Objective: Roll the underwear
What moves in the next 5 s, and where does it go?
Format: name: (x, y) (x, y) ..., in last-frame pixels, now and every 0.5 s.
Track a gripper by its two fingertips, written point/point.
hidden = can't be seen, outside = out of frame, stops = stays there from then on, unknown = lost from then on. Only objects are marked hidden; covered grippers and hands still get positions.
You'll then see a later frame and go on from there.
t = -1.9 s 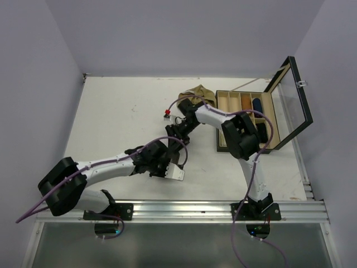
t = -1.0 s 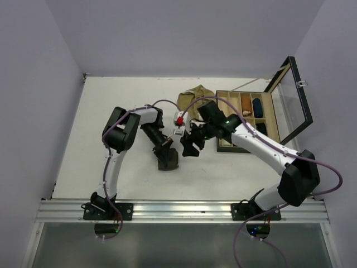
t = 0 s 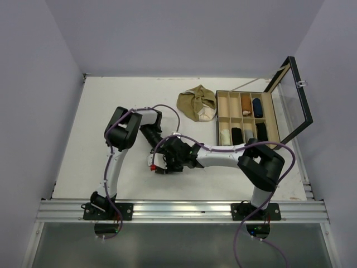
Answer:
robot's left gripper: (164, 169)/(164, 169) (151, 141)/(151, 144) (137, 145)/(138, 157) (154, 168)/(152, 180) (160, 167)/(159, 173) (160, 164)/(159, 175) (162, 165)/(161, 171) (164, 165)/(163, 169) (170, 166)/(169, 170) (171, 161)/(171, 163) (171, 163)/(171, 165)
robot's right gripper: (168, 170)/(168, 168) (167, 172)/(166, 169) (162, 171)/(161, 169) (162, 173)/(162, 172) (165, 172)/(165, 172) (166, 172)/(166, 171) (166, 171)/(166, 171) (168, 167)/(169, 165) (190, 127)/(192, 124) (201, 143)/(203, 135) (179, 168)/(179, 154)

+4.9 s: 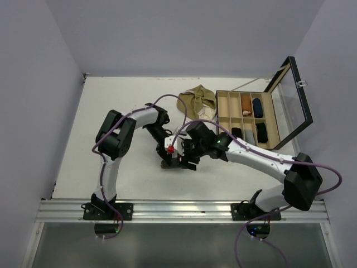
dark grey underwear: (171, 163) (170, 166) (169, 168) (169, 169) (188, 137) hidden hidden hidden hidden (235, 104) (235, 104)
robot's left gripper: (171, 163)/(171, 165) (169, 167)/(169, 168) (167, 167)/(167, 168) (164, 166)/(164, 167) (144, 95)/(150, 111) (127, 89)/(143, 104) (123, 98)/(141, 108) (123, 100)/(140, 110) stops
robot's right gripper: (181, 167)/(181, 153) (175, 171)/(173, 157) (172, 175)/(170, 163) (169, 173)/(169, 167) (182, 153)/(183, 147) (230, 94)/(236, 92) (237, 102)/(243, 101) (235, 103)/(241, 102) (232, 105)/(238, 104) (233, 107)/(238, 107) (232, 108)/(238, 108)

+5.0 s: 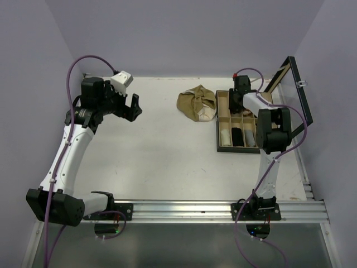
olive underwear with cream waistband: (197, 103) (197, 103) (197, 103) (197, 103) (197, 103) (197, 103) (198, 103) (198, 103) (199, 103) (189, 119) (175, 160)
robot's left gripper: (124, 101)/(141, 110) (125, 101)/(142, 110) (125, 101)/(142, 110) (125, 101)/(142, 110) (126, 100)/(142, 110) (127, 102)/(144, 111) (124, 104)/(141, 113) (122, 104)/(139, 113) (122, 103)/(139, 113) (116, 103)/(134, 112) (119, 115)/(134, 125)
robot's right gripper: (232, 108)/(238, 108) (230, 107)/(240, 107) (229, 107)/(240, 108) (229, 106)/(242, 107) (230, 92)/(246, 93) (187, 95)/(199, 90) (185, 120)/(191, 117) (186, 121)/(186, 121) (181, 112)/(189, 107) (176, 118)/(176, 118) (192, 184)/(191, 175)

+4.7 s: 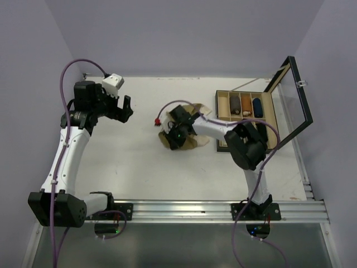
olive underwear with cream waistband: (185, 127) (170, 177) (170, 177) (170, 177) (171, 176) (164, 165) (145, 144) (147, 153) (147, 155) stops
robot's left gripper: (115, 103)/(132, 112) (125, 128)/(137, 138) (128, 150)/(135, 156) (131, 160)/(135, 161) (134, 164)/(137, 164) (138, 131)/(138, 131) (130, 120)/(130, 120) (130, 135)/(130, 135) (125, 156)/(125, 156) (125, 155)/(125, 155) (125, 153)/(125, 153)
robot's right gripper: (172, 149)/(172, 148) (200, 157)/(203, 147) (196, 161)/(202, 154) (188, 146)/(195, 143) (186, 151)/(192, 150) (188, 145)/(193, 144) (188, 125)/(194, 120) (175, 129)/(177, 120) (162, 127)/(166, 122) (157, 136)/(161, 132) (155, 137)/(157, 134)

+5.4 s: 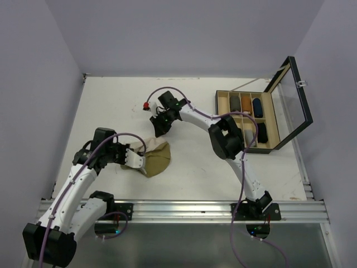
olive underwear with cream waistband: (147, 156) (155, 104) (157, 121) (157, 128) (158, 132) (157, 133) (157, 137) (157, 138) (157, 138) (157, 138) (157, 141)
robot's left gripper: (125, 150)/(125, 150) (117, 105)/(117, 105) (116, 118)/(116, 118) (120, 117)/(120, 117) (112, 101)/(118, 105) (127, 133)/(130, 135) (128, 129)/(132, 132) (137, 155)/(139, 162) (141, 156)/(143, 163) (143, 157)/(144, 162) (145, 158)/(146, 161)
robot's right gripper: (157, 135)/(157, 135) (183, 81)/(184, 81) (190, 105)/(190, 104) (182, 101)/(182, 101) (181, 100)/(186, 96) (183, 135)/(184, 135) (175, 160)/(177, 158) (169, 157)/(171, 151) (165, 161)/(167, 155) (164, 160)/(167, 155) (169, 155)/(171, 152)

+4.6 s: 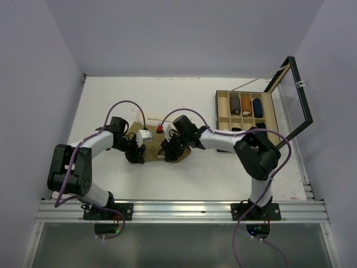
olive underwear with cream waistband: (157, 138) (157, 141) (158, 145) (157, 148) stops
robot's left gripper: (143, 157)/(145, 162) (145, 159)/(146, 161) (139, 160)/(139, 160) (135, 168)/(135, 172) (134, 144)/(137, 146) (132, 147)/(136, 147) (132, 148)/(137, 149) (132, 148)/(136, 149) (125, 141)/(135, 144) (111, 145)/(126, 154) (111, 145)/(127, 154)
robot's right gripper: (166, 160)/(168, 154) (172, 151)/(174, 149) (179, 146)/(180, 145) (181, 149)/(183, 147) (165, 157)/(166, 154) (150, 173)/(152, 170) (149, 168)/(151, 166) (159, 168)/(159, 168) (166, 165)/(168, 163) (158, 171)/(161, 169) (156, 170)/(159, 168)

